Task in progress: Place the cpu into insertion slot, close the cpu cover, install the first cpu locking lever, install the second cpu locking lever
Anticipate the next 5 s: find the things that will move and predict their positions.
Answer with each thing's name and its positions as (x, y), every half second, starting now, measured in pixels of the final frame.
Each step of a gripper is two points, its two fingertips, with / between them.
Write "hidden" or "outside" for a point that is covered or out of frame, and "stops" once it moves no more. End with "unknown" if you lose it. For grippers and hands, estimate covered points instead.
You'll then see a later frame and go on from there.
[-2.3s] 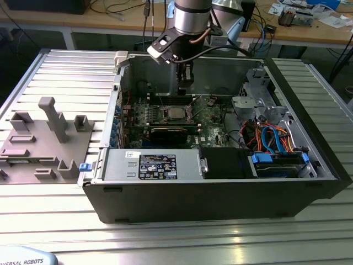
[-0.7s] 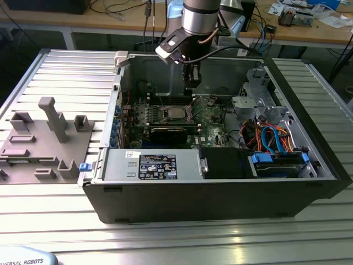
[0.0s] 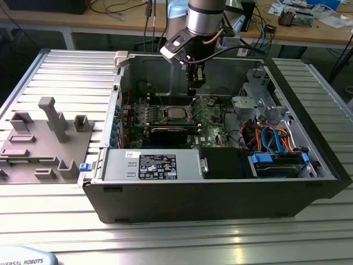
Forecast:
gripper: (191, 95)/(191, 95) (194, 95)/(194, 95) (198, 96)/(198, 96) (199, 96)/(199, 96) (201, 96)/(201, 96) (203, 97)/(203, 97) (207, 97)/(207, 97) (210, 98)/(210, 98) (211, 99)/(211, 99) (210, 101)/(210, 101) (210, 102)/(210, 102)

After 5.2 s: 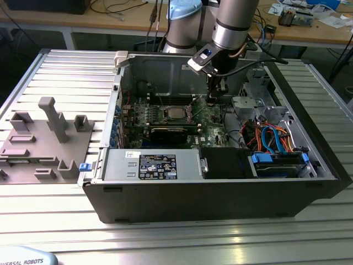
metal CPU socket cover: (196, 107) (193, 106) (190, 106) (187, 106) (184, 106) (181, 109) (178, 112) stops
gripper: (209, 102)/(209, 102) (204, 102)/(204, 102) (200, 102)/(200, 102) (198, 102)/(198, 102) (196, 102)/(196, 102) (192, 102)/(192, 102) (187, 103)/(187, 103) (182, 105)/(182, 105) (178, 107)/(178, 107) (174, 109)/(174, 109) (172, 111)/(172, 111)

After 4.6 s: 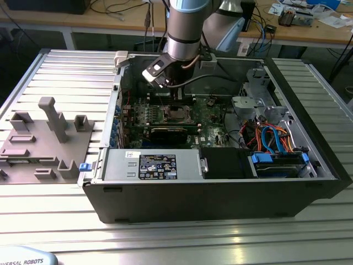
gripper: (173, 110)/(173, 110) (171, 111)/(171, 111) (171, 112)/(171, 112) (171, 113)/(171, 113) (171, 113)/(171, 113) (174, 112)/(174, 112) (177, 111)/(177, 111) (179, 110)/(179, 110) (180, 108)/(180, 108) (180, 105)/(180, 105) (181, 104)/(181, 103)

